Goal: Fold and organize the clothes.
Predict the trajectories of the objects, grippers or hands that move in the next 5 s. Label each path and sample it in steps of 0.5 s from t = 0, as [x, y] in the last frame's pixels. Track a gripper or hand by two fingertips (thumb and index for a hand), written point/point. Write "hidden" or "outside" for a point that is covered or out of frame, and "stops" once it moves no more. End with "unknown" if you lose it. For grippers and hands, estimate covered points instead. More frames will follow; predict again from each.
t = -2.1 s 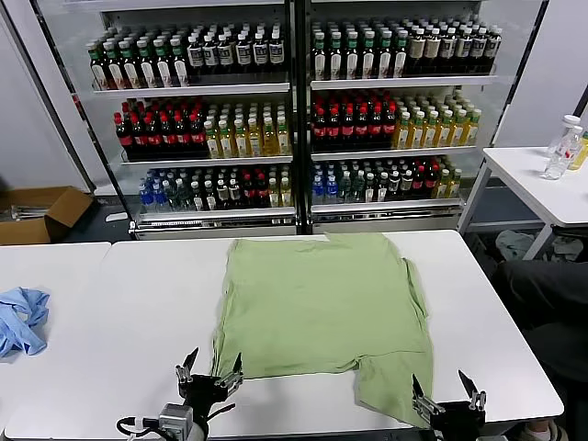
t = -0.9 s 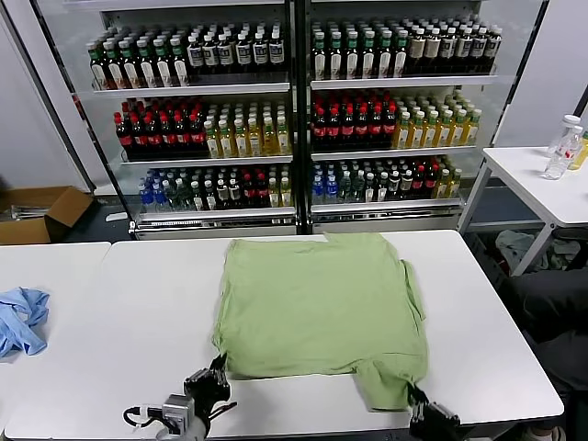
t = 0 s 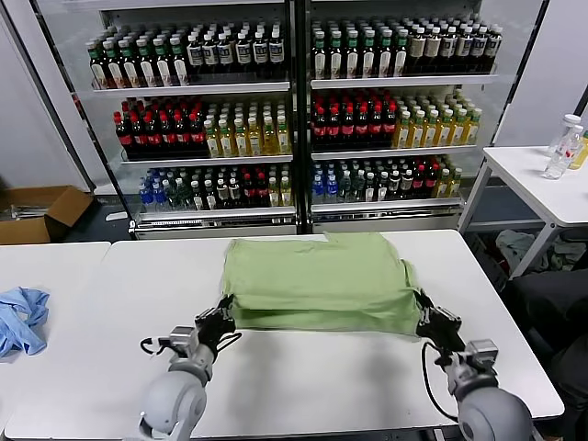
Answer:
light green shirt: [321, 284] [318, 283] [321, 286] [324, 288] [327, 291] [333, 319] [331, 331] stops
robot's left gripper: [233, 295]/[235, 295] [229, 296]/[239, 296] [208, 313]/[237, 313] [222, 319]/[235, 319] [231, 328]/[233, 328] [221, 362]/[224, 362] [197, 357]/[222, 356] [208, 313]/[242, 314] [220, 277]/[251, 279] [226, 273]/[245, 274] [238, 283]/[240, 283]
robot's right gripper: [410, 285]/[407, 285] [411, 288]/[393, 292] [431, 315]/[398, 317] [416, 324]/[403, 324] [420, 338]/[416, 338] [447, 359]/[434, 362] [463, 320]/[427, 327] [426, 279]/[393, 284] [400, 259]/[371, 262] [384, 258]/[363, 260] [374, 259]/[370, 260]

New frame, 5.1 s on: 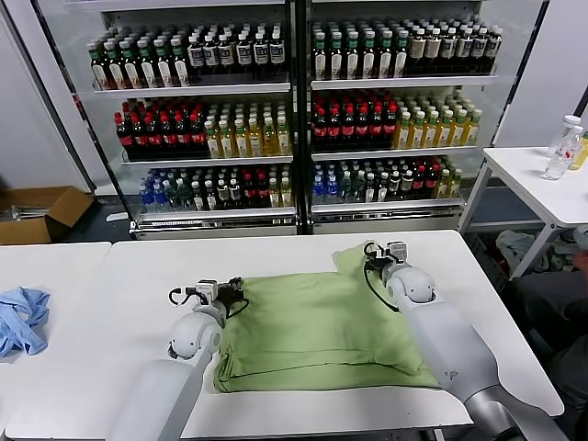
light green shirt: [329, 329] [329, 326] [330, 333] [332, 341] [333, 346] [333, 346] [333, 346] [297, 346] [245, 342] [249, 343] [266, 346]
robot's left gripper: [239, 284]/[241, 284] [236, 272]/[237, 272] [231, 286]/[233, 286] [239, 315]/[241, 315] [231, 317]/[247, 318] [210, 338]/[248, 336] [223, 349]/[243, 347] [198, 334]/[201, 333] [135, 294]/[138, 293] [255, 298]/[258, 297] [305, 315]/[320, 316]
robot's right gripper: [374, 257]/[372, 257] [378, 240]/[376, 241] [394, 270]/[392, 270] [415, 302]/[412, 302] [425, 313]/[407, 314] [438, 323]/[401, 325] [446, 323]/[408, 325] [450, 317]/[411, 319] [449, 316]/[410, 318] [455, 315]/[416, 317] [453, 315]/[415, 316]

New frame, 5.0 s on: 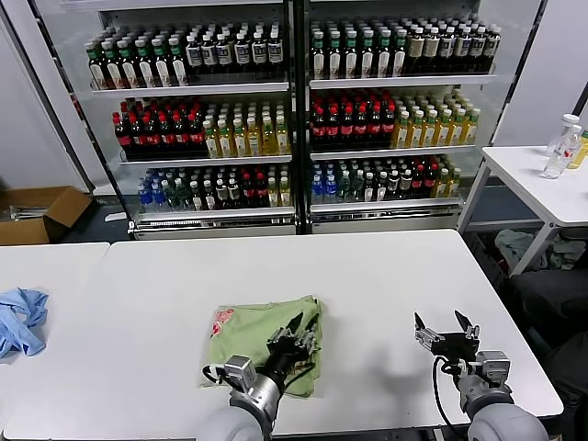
light green shirt: [266, 346] [266, 346] [266, 346] [266, 346] [259, 343] [204, 324] [180, 307] [259, 309] [291, 313] [295, 311] [295, 308]
robot's left gripper: [305, 315]/[320, 316] [249, 315]/[282, 314] [213, 333]/[244, 329] [226, 334]/[241, 329] [234, 327]/[236, 326] [156, 287]/[157, 286] [193, 279]/[196, 279] [307, 294]/[310, 294] [332, 282]/[353, 285] [229, 279]/[265, 275] [182, 296]/[221, 290]
robot's right gripper: [453, 315]/[415, 316] [451, 317]/[412, 318] [451, 318]/[412, 319] [456, 320]/[416, 320] [459, 320]/[418, 320] [456, 314]/[416, 314] [458, 312]/[417, 312] [467, 309]/[425, 309] [456, 305]/[415, 305] [382, 307]/[348, 306] [344, 300]/[328, 298]

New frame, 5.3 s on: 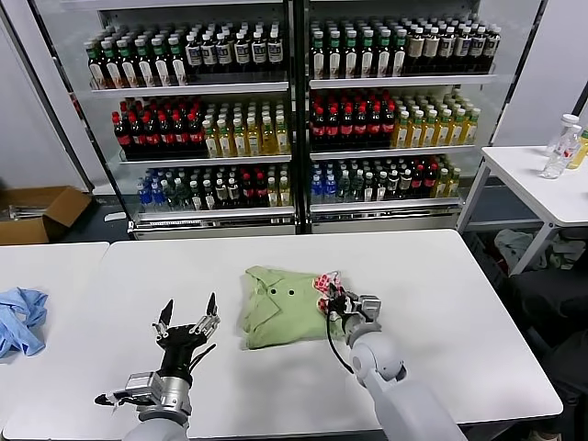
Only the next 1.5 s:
human hand: outside [537, 222]/[531, 217] [521, 250]/[516, 246] [530, 259]/[524, 255]
robot's right gripper: [334, 286]/[329, 286] [353, 278]/[338, 280] [399, 299]/[362, 304] [425, 308]/[381, 313]

